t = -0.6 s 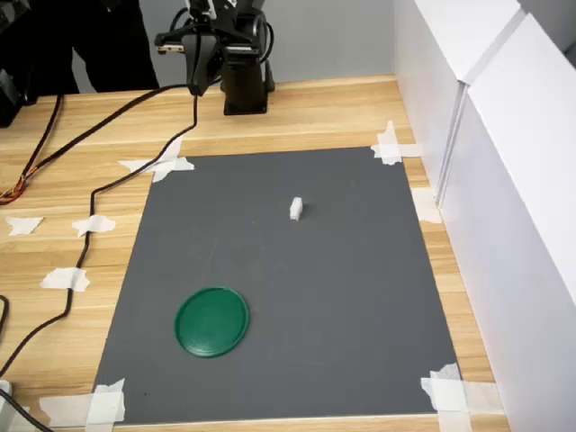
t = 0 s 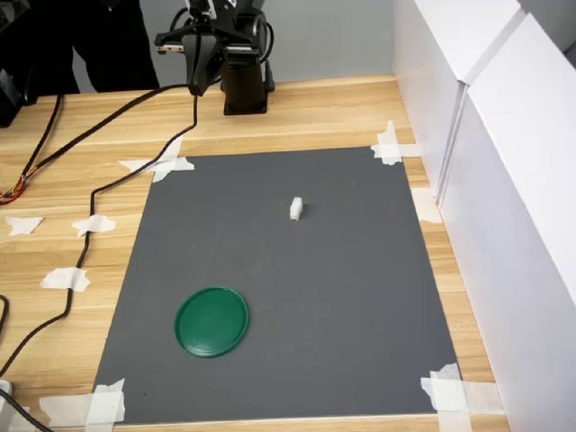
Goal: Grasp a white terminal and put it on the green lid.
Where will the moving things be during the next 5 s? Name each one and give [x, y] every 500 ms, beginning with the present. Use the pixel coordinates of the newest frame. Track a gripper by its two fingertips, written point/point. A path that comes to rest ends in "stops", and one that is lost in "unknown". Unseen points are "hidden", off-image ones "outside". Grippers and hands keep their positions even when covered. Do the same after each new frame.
gripper: [200, 97]/[200, 97] [200, 97]/[200, 97] [202, 101]/[202, 101] [199, 96]/[199, 96] [189, 89]/[189, 89] [199, 124]/[199, 124] [247, 142]/[212, 152] [295, 145]/[243, 164] [312, 174]/[259, 183] [317, 200]/[272, 205] [314, 208]/[276, 211]

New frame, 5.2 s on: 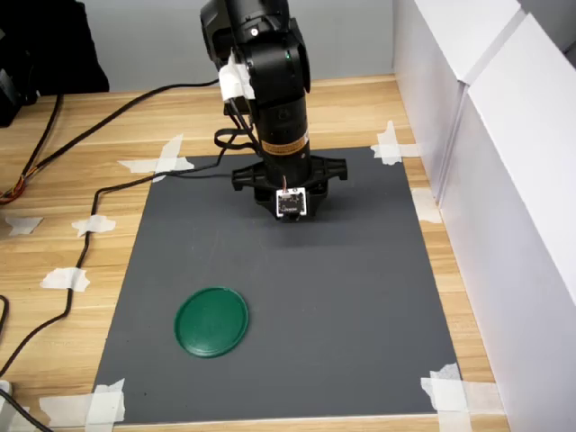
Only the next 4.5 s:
gripper: [314, 209]/[276, 212] [312, 212]/[278, 215] [300, 214]/[291, 215] [306, 220]/[297, 221] [242, 270]/[233, 271] [205, 315]/[196, 316] [226, 315]/[189, 321] [215, 280]/[155, 288] [185, 107]/[180, 107] [211, 76]/[211, 76]

